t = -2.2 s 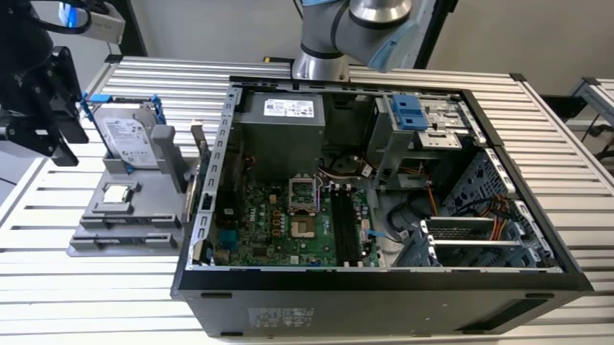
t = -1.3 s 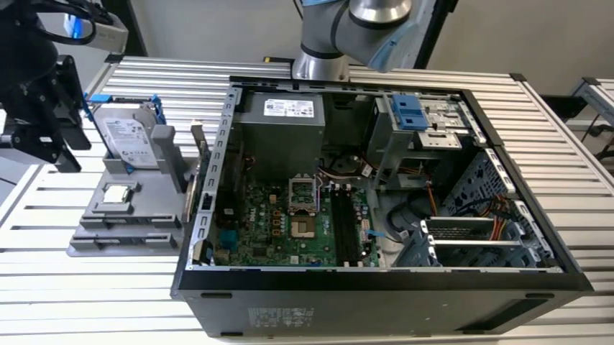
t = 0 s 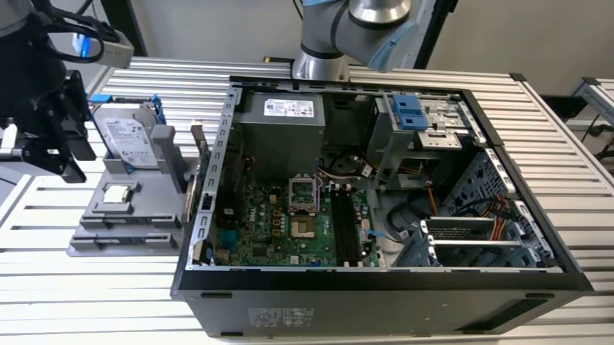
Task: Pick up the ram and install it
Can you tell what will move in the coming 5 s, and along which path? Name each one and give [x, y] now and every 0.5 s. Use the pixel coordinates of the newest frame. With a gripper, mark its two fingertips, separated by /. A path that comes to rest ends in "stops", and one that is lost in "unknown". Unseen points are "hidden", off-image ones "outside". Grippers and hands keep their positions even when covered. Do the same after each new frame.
gripper: [88, 136]/[62, 190] [90, 140]/[66, 195] [93, 145]/[70, 200] [96, 151]/[72, 204] [98, 155]/[74, 209] [99, 159]/[76, 213] [101, 163]/[78, 216] [103, 167]/[81, 220] [105, 171]/[83, 224] [107, 175]/[86, 227] [109, 179]/[88, 231]

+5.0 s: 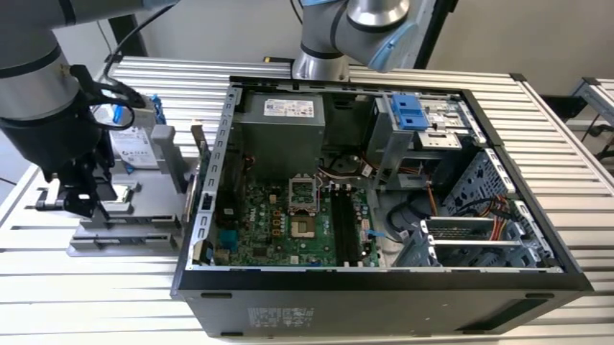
gripper: [109, 179]/[88, 231] [112, 183]/[91, 234] [114, 186]/[94, 238] [116, 189]/[96, 240] [118, 192]/[98, 243] [119, 196]/[100, 246] [121, 199]/[103, 250] [123, 202]/[104, 252] [125, 205]/[106, 255] [126, 209]/[107, 259] [127, 211]/[109, 261]

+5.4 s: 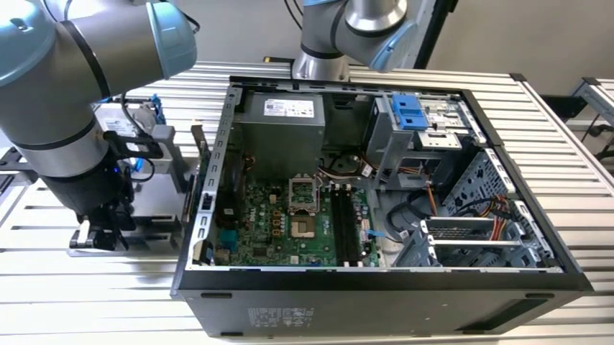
gripper: [128, 211]/[109, 261] [124, 228]/[117, 248] [122, 239]/[122, 239] [121, 240]/[121, 240] [121, 240]/[121, 240] [121, 240]/[121, 240] [121, 240]/[121, 240] [121, 240]/[121, 240] [120, 239]/[120, 239] [119, 237]/[119, 237] [117, 235]/[117, 235]

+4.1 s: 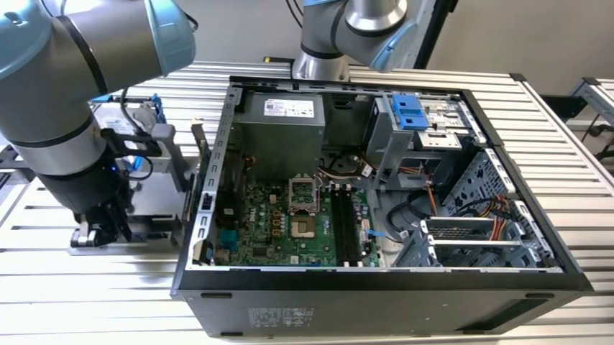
RAM stick: [122, 237] [121, 235] [119, 233] [118, 231] [116, 229] [115, 227] [113, 225] [111, 222] [109, 219] [107, 217] [105, 215]
gripper: [120, 239]/[120, 239] [118, 236]/[118, 236] [117, 234]/[117, 234] [115, 232]/[115, 232] [114, 231]/[114, 231] [113, 229]/[113, 229] [111, 226]/[111, 226] [109, 223]/[109, 223] [107, 221]/[107, 221] [106, 218]/[106, 218] [104, 216]/[104, 216]

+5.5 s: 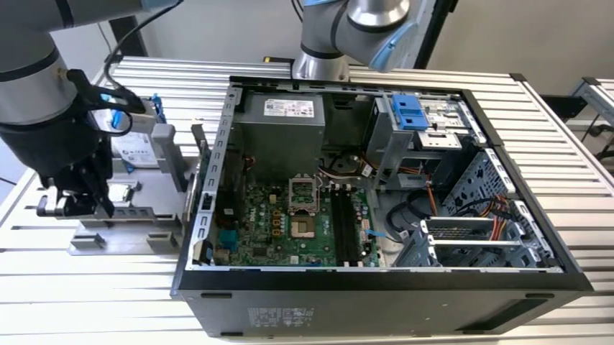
RAM stick: [103, 212] [100, 208] [97, 204] [94, 200] [91, 196] [88, 192] [83, 186] [79, 181] [75, 175] [70, 169] [65, 162]
gripper: [102, 213]/[102, 213] [100, 209]/[100, 209] [97, 205]/[97, 205] [94, 201]/[94, 201] [90, 196]/[90, 196] [87, 191]/[87, 191] [83, 185]/[83, 185] [79, 179]/[79, 179] [75, 174]/[75, 174] [70, 168]/[70, 168] [65, 161]/[65, 161]

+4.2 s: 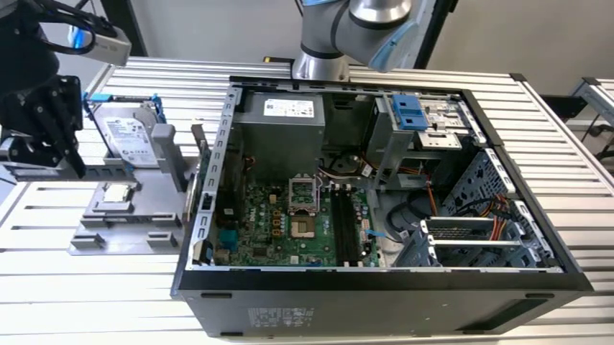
RAM stick: [73, 172] [68, 166] [63, 159] [58, 154] [56, 152] [61, 151] [69, 151] [81, 151] [96, 151] [114, 152] [129, 152]
gripper: [73, 172]/[73, 172] [68, 165]/[68, 165] [63, 158]/[63, 158] [58, 151]/[58, 151] [57, 150]/[57, 150] [61, 150]/[61, 150] [72, 150]/[72, 150] [87, 150]/[87, 150] [103, 150]/[103, 150] [120, 151]/[120, 151] [138, 151]/[138, 151]

